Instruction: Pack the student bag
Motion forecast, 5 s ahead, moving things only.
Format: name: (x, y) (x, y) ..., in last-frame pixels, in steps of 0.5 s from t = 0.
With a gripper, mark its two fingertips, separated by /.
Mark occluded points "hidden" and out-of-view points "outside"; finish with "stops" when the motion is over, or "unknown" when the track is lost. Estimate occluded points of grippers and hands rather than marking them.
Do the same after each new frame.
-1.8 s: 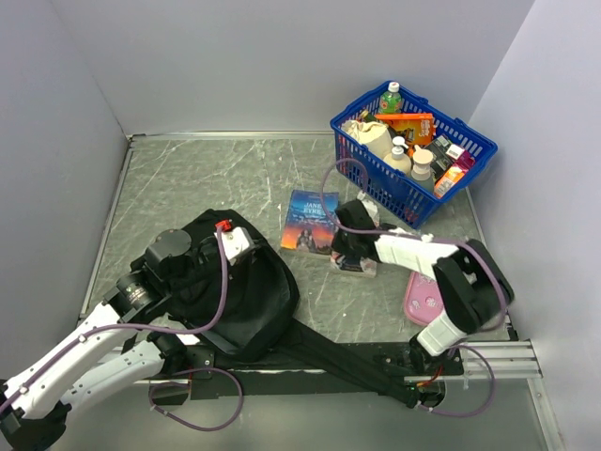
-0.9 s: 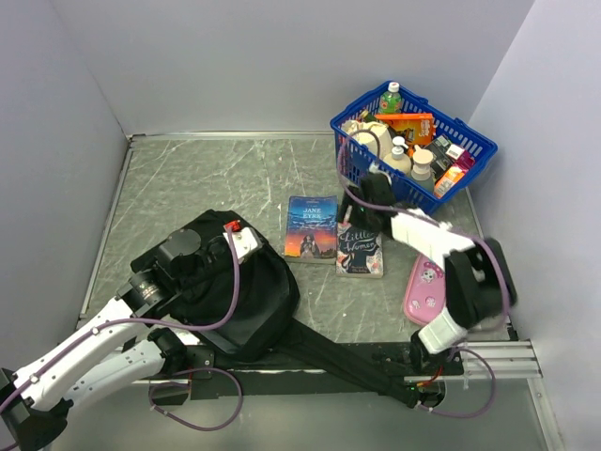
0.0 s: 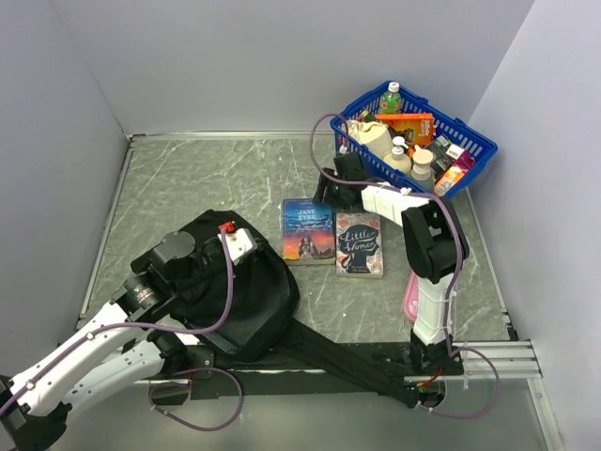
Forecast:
blue Jane Eyre book: (308, 231) (303, 232) (302, 231) (304, 229) (306, 211) (303, 214) (294, 267) (275, 295) (256, 298) (251, 303) (250, 304)
robot's left gripper: (260, 242)/(260, 242) (259, 242)/(259, 242) (259, 242)/(259, 242) (259, 242)/(259, 242) (236, 220)/(236, 220) (232, 215)/(232, 215) (231, 213)/(231, 213) (240, 217)/(240, 217) (247, 230)/(247, 230) (251, 237)/(251, 237) (253, 237)/(253, 237)
robot's right gripper: (313, 201)/(330, 205) (302, 205)/(317, 207) (301, 214)/(311, 215) (306, 214)/(306, 214) (306, 198)/(306, 198) (308, 181)/(308, 181) (293, 240)/(293, 240) (266, 269)/(266, 269) (256, 271)/(262, 273) (274, 289)/(298, 292) (266, 313)/(284, 316)

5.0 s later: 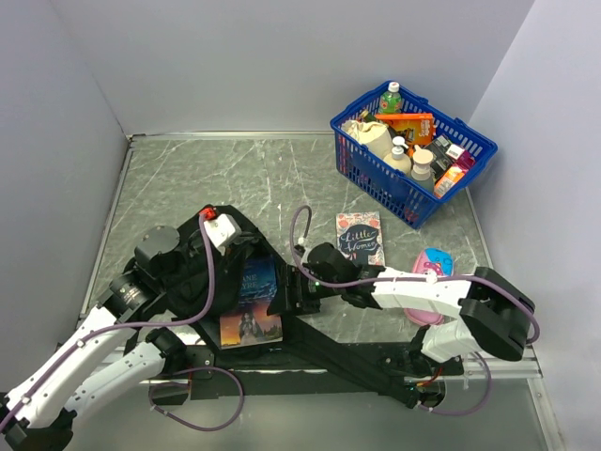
blue Jane Eyre book: (251, 303) (246, 304) (243, 304) (234, 290) (239, 278) hidden (236, 281) (236, 281) (236, 280) hidden hidden
black backpack: (221, 284) (219, 283) (218, 282) (211, 273) (212, 271) (210, 269) (208, 269) (208, 269) (208, 269) (205, 266) (200, 262)
robot's left gripper: (252, 237)/(252, 237) (254, 237)/(254, 237) (254, 235)/(254, 235) (253, 238)/(253, 238) (253, 240)/(253, 240) (255, 238)/(255, 238) (256, 239)/(256, 239) (255, 239)/(255, 239) (257, 250)/(257, 250) stops
robot's right gripper: (267, 311)/(285, 313) (256, 321)/(271, 325) (253, 323)/(269, 325) (247, 304)/(247, 304) (245, 274)/(245, 274) (214, 260)/(215, 261) (243, 286)/(243, 286) (245, 284)/(256, 285) (266, 300)/(271, 300) (240, 297)/(240, 297) (215, 266)/(215, 266)

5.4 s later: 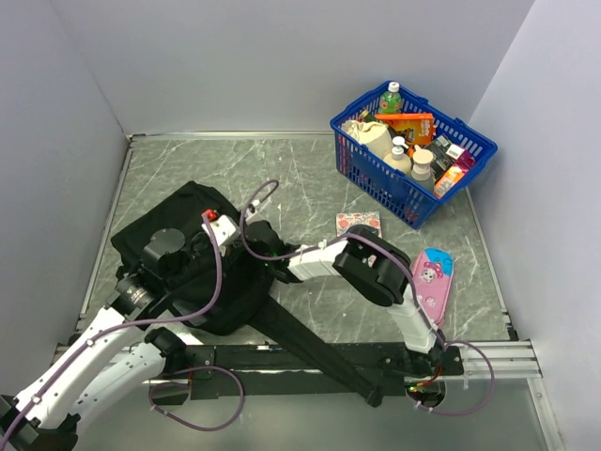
black backpack: (195, 258) (204, 263) (208, 264) (213, 266) (213, 266) (212, 266) (211, 265) (205, 260) stops
robot's left gripper: (249, 245)/(249, 245) (249, 240)/(249, 240) (251, 242)/(251, 242) (256, 253)/(256, 253) (254, 244)/(254, 244) (252, 244)/(252, 244) (253, 256)/(253, 256) (253, 262)/(253, 262) (254, 255)/(254, 255) stops
robot's right gripper: (202, 247)/(202, 247) (223, 264)/(230, 266) (247, 275)/(263, 275) (278, 238)/(304, 239) (266, 269)/(266, 269) (269, 302)/(269, 302) (248, 296)/(248, 296) (233, 272)/(233, 272) (245, 271)/(268, 268) (338, 234)/(364, 242) (367, 251)/(390, 260)

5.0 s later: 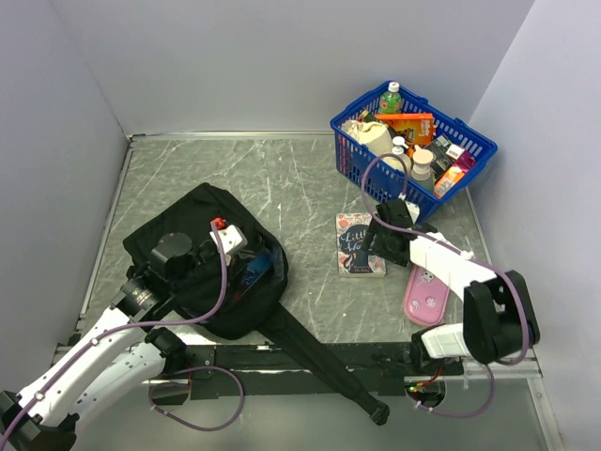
floral Little Women book: (361, 244) (353, 239) (345, 242) (332, 274) (326, 288) (326, 288) (323, 288) (319, 287) (320, 281) (325, 268) (292, 283)
robot's right gripper: (367, 249)/(392, 259) (372, 253)/(372, 253) (357, 244)/(357, 244) (342, 238)/(342, 238) (318, 219)/(321, 221) (339, 276)/(357, 280) (333, 285)/(346, 289) (326, 277)/(334, 281) (329, 285)/(329, 285) (324, 255)/(324, 255) (294, 267)/(294, 267)

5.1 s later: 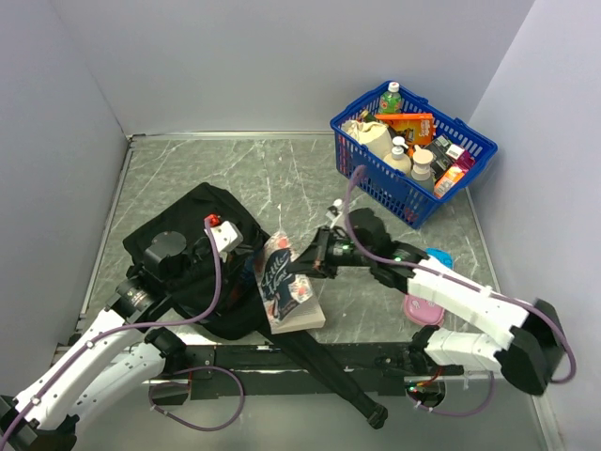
floral Little Women book: (286, 286) (264, 290) (256, 295) (251, 298) (239, 295) (226, 285) (225, 280) (225, 280) (225, 280) hidden hidden
black backpack: (208, 261) (207, 261) (206, 261) (206, 261) (206, 261) (205, 261) (205, 260) (205, 260) (205, 260) (217, 242) (234, 219)
robot's left gripper: (253, 251)/(253, 251) (252, 250)/(252, 250) (252, 251)/(252, 251) (252, 252)/(252, 252) (254, 252)/(254, 252) (253, 254)/(253, 254) (252, 256)/(252, 256) (252, 256)/(252, 256) (252, 256)/(252, 256) (250, 254)/(250, 254) (224, 188)/(224, 189)
robot's right gripper: (287, 270)/(287, 270) (254, 267)/(254, 267) (274, 299)/(282, 302) (289, 319)/(293, 320) (258, 311)/(258, 311) (238, 290)/(243, 292) (270, 303)/(284, 307) (263, 308)/(276, 312) (257, 298)/(270, 303) (268, 300)/(268, 300) (243, 181)/(243, 181)

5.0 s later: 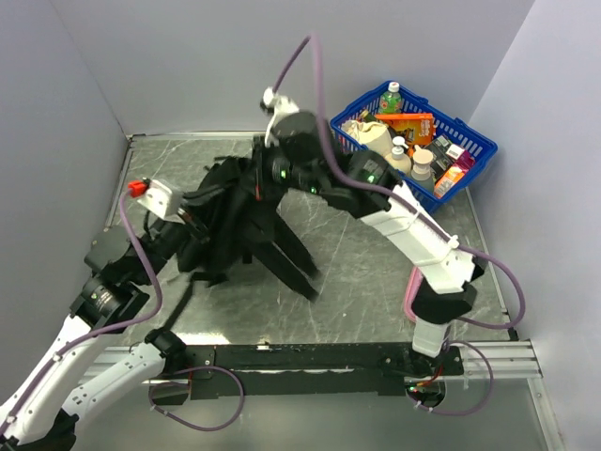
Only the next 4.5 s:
black backpack: (232, 218) (243, 222) (246, 238) (257, 261) (267, 275) stops
pink pencil case: (428, 287) (428, 287) (428, 287) (429, 286) (429, 286) (429, 286) (425, 284) (413, 278) (402, 273) (393, 269)
robot's left gripper: (224, 188)/(224, 188) (211, 174)/(211, 174) (207, 142)/(207, 142) (263, 204)/(263, 204) (270, 232)/(270, 232) (269, 240)/(269, 240) stops
robot's right gripper: (243, 181)/(243, 181) (247, 183)/(247, 183) (284, 217)/(284, 217) (324, 298)/(330, 297) (372, 257)/(401, 272) (421, 264)/(443, 289) (422, 260)/(446, 281) (413, 253)/(435, 273) (377, 240)/(399, 258) (393, 253)/(418, 270)

